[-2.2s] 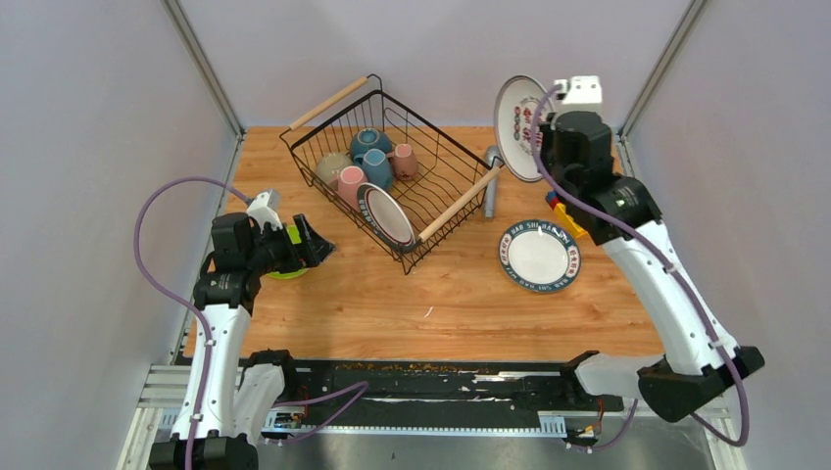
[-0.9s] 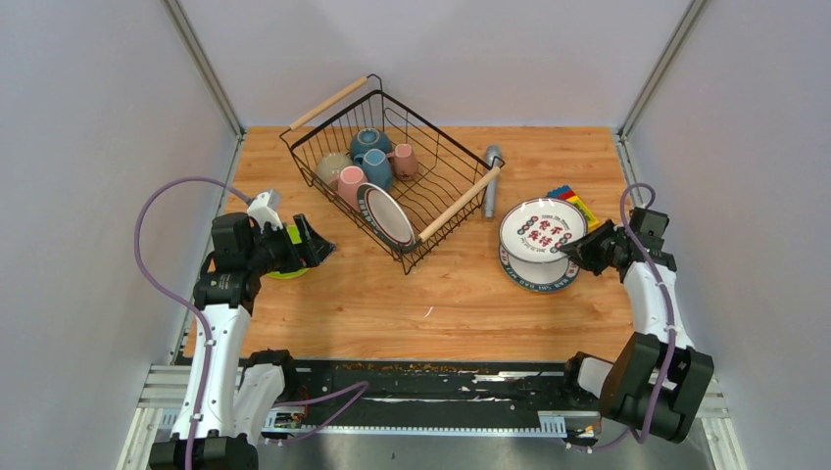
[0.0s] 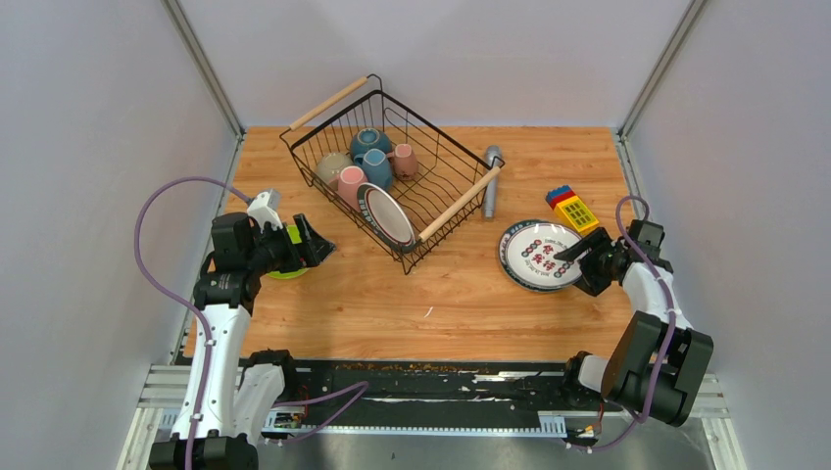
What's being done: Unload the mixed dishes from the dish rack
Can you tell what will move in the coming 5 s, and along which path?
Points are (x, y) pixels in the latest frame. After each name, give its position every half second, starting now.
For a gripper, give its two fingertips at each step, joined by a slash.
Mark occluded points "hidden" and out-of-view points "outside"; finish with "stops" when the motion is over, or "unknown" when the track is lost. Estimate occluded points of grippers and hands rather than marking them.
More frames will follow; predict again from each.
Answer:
plate with green and red rim: (386, 217) (386, 217) (386, 217) (386, 217) (386, 217) (386, 217) hidden hidden hidden (401, 180) (472, 141)
robot's right gripper: (557, 255)/(570, 276) (553, 253)/(576, 281) (544, 247)/(574, 271) (513, 201)/(553, 207) (443, 195)/(483, 181) (390, 209)/(421, 188) (390, 212)/(400, 202) (389, 205)/(391, 203) (388, 187)/(390, 185) (412, 155)/(415, 154) (495, 136)/(498, 136)

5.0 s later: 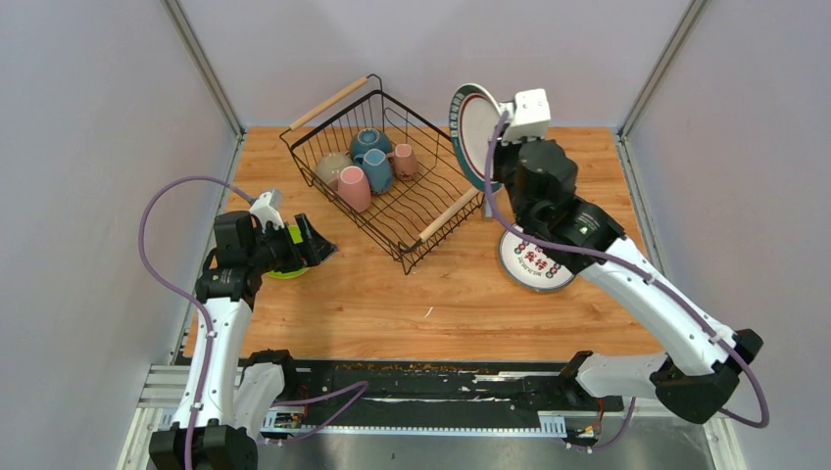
plate with green and red rim: (478, 138) (541, 159) (570, 203) (559, 231) (548, 253) (545, 258) (543, 257) stops
robot's left gripper: (307, 254)/(335, 247) (307, 254)/(335, 247) (307, 254)/(335, 247) (307, 255)/(335, 247) (307, 255)/(335, 247) (306, 255)/(334, 248) (306, 255)/(334, 248) (306, 255)/(334, 248) (305, 255)/(333, 247) (299, 230)/(332, 225) (316, 187)/(351, 188)
robot's right gripper: (503, 136)/(506, 135) (568, 160)/(572, 160) (597, 209)/(600, 210) (579, 248)/(580, 250) (567, 257)/(571, 263) (560, 250)/(577, 277) (553, 250)/(576, 276) (549, 251)/(579, 273) (544, 257)/(576, 277) (557, 230)/(592, 246) (561, 238)/(604, 241)

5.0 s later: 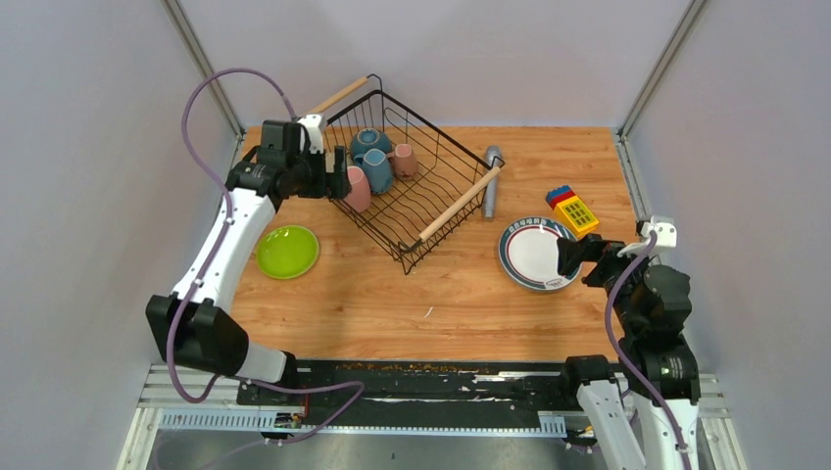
large pink mug: (353, 188) (353, 188) (353, 188) (354, 189) (358, 193) (364, 191) (371, 177) (384, 180) (397, 184) (414, 199) (427, 216)
robot's left gripper: (316, 188)/(351, 190) (321, 170)/(355, 176) (334, 174)/(362, 187) (345, 172)/(367, 192) (352, 185)/(368, 202) (358, 188)/(373, 205) (359, 167)/(380, 180) (366, 162)/(388, 163) (387, 179)/(402, 174) (415, 204)/(423, 200) (427, 215)/(431, 210)
robot's right gripper: (561, 237)/(603, 241) (568, 247)/(612, 251) (572, 248)/(618, 251) (569, 249)/(614, 251) (568, 249)/(613, 250) (568, 248)/(613, 250) (552, 246)/(594, 242) (512, 238)/(538, 223) (481, 238)/(489, 215) (449, 239)/(451, 213) (430, 229)/(430, 227)

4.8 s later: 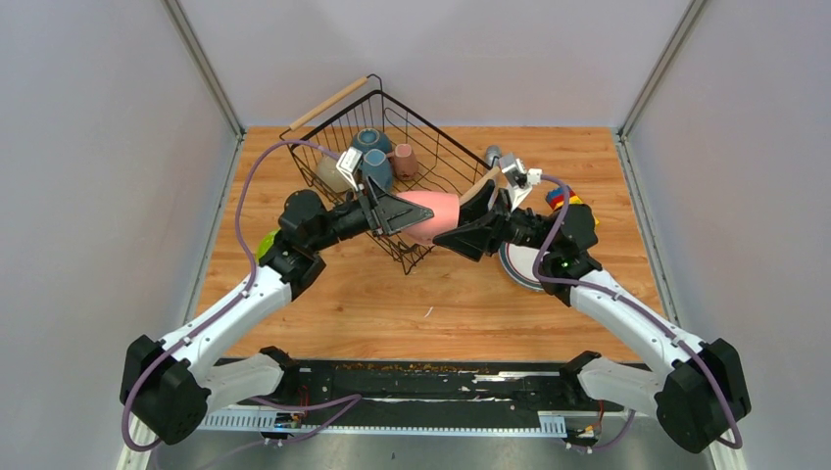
large pink mug: (427, 216) (429, 221) (446, 245) (487, 264) (511, 291) (518, 299) stops
robot's left gripper: (426, 216)/(432, 211) (425, 219)/(429, 214) (384, 222)/(405, 229) (301, 236)/(339, 247) (264, 249)/(307, 252) (265, 253)/(308, 254) (269, 252)/(311, 253) (294, 231)/(336, 234) (328, 176)/(367, 177) (351, 170)/(385, 157) (354, 170)/(382, 153)
robot's right gripper: (434, 235)/(433, 220) (431, 232)/(431, 230) (451, 256)/(451, 254) (481, 268)/(483, 267) (505, 295)/(508, 295) (506, 303)/(508, 303) (493, 300)/(519, 300) (496, 273)/(537, 275) (531, 254)/(573, 257) (547, 253)/(590, 256) (549, 253)/(592, 255)

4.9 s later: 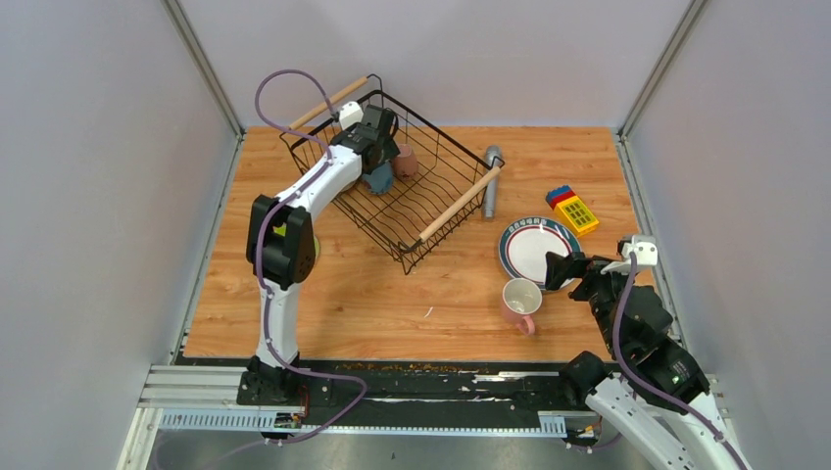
blue mug with yellow flower: (377, 170) (377, 172) (378, 176) (385, 171) (396, 179) (407, 190) (418, 205) (424, 215) (445, 224) (469, 252) (481, 270)
robot's left gripper: (355, 170)/(383, 152) (359, 174)/(384, 157) (361, 179)/(386, 165) (369, 164)/(395, 151) (382, 173)/(405, 162) (395, 185)/(409, 179) (412, 201)/(421, 198) (413, 201)/(420, 200) (376, 211)/(397, 214) (309, 229)/(348, 232) (282, 241)/(324, 241)
robot's right gripper: (549, 253)/(592, 255) (548, 252)/(591, 253) (546, 252)/(589, 253) (531, 255)/(571, 252) (479, 248)/(506, 237) (445, 227)/(457, 213) (430, 216)/(431, 209) (431, 220)/(430, 219) (447, 235)/(447, 234) (463, 257)/(464, 257) (470, 277)/(471, 276)

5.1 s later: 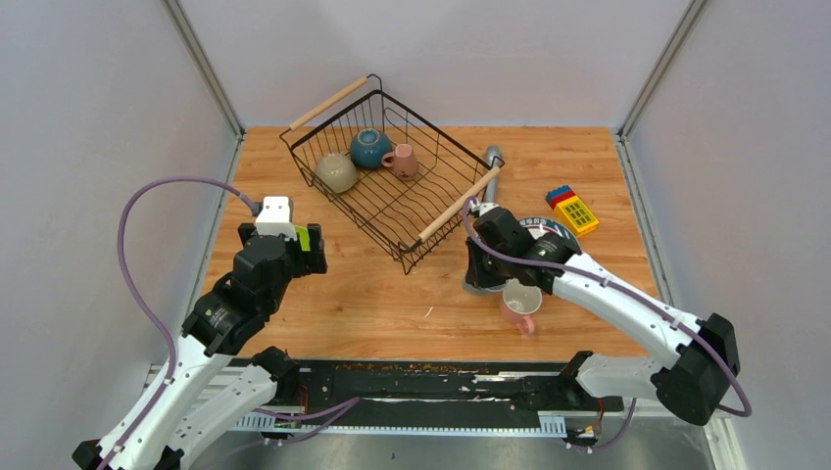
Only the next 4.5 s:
robot's left gripper: (279, 240)/(322, 241) (278, 240)/(320, 241) (279, 240)/(322, 241) (308, 218)/(349, 221) (355, 175)/(393, 170) (374, 167)/(406, 152) (386, 163)/(410, 142) (394, 160)/(416, 139) (378, 166)/(399, 145) (375, 167)/(400, 147)
robot's right gripper: (469, 279)/(471, 278) (467, 288)/(470, 287) (454, 285)/(479, 278) (475, 253)/(516, 247) (541, 244)/(586, 247) (568, 244)/(612, 251) (558, 245)/(603, 249) (553, 244)/(597, 246) stops

